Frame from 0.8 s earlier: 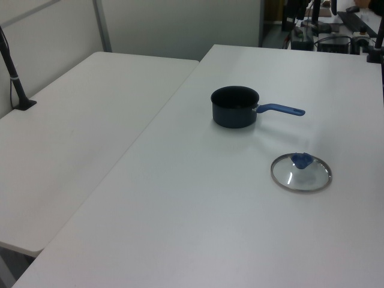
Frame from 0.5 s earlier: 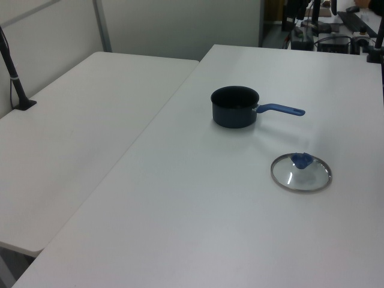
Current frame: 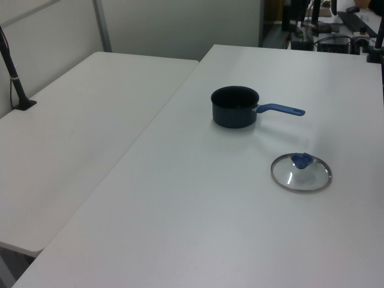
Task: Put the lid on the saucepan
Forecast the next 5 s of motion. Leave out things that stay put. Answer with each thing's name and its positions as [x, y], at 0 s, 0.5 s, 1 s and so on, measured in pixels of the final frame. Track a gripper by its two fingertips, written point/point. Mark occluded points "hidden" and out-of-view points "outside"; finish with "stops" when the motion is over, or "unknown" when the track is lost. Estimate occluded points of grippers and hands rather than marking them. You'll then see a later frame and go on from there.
glass lid with blue knob: [301, 172] [301, 172] [301, 172] [301, 172] [300, 171] [298, 170] [298, 170] [299, 169] [288, 130] [271, 89] [253, 75]
gripper: [300, 22]/[292, 32] [302, 70]/[305, 83] [302, 120]/[302, 138] [300, 144]/[301, 162] [300, 155]/[302, 171] [297, 150]/[299, 168] [297, 149]/[299, 169] [298, 157]/[300, 170] [292, 121]/[291, 133] [277, 81]/[273, 91] [261, 60]/[252, 67]

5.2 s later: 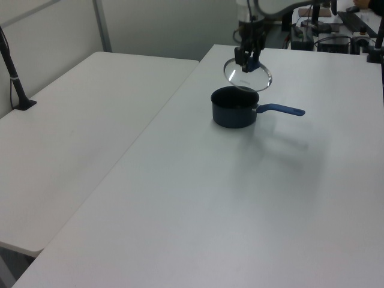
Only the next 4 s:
glass lid with blue knob: [248, 74] [240, 89] [239, 94] [240, 87] [237, 88] [235, 94] stops
gripper: [255, 66]/[246, 73] [248, 80]/[238, 87] [246, 87]/[235, 95] [248, 78]/[237, 85] [244, 79]/[233, 86] [241, 86]/[230, 93] [245, 84]/[227, 95] [266, 52]/[247, 64] [301, 33]/[284, 45]

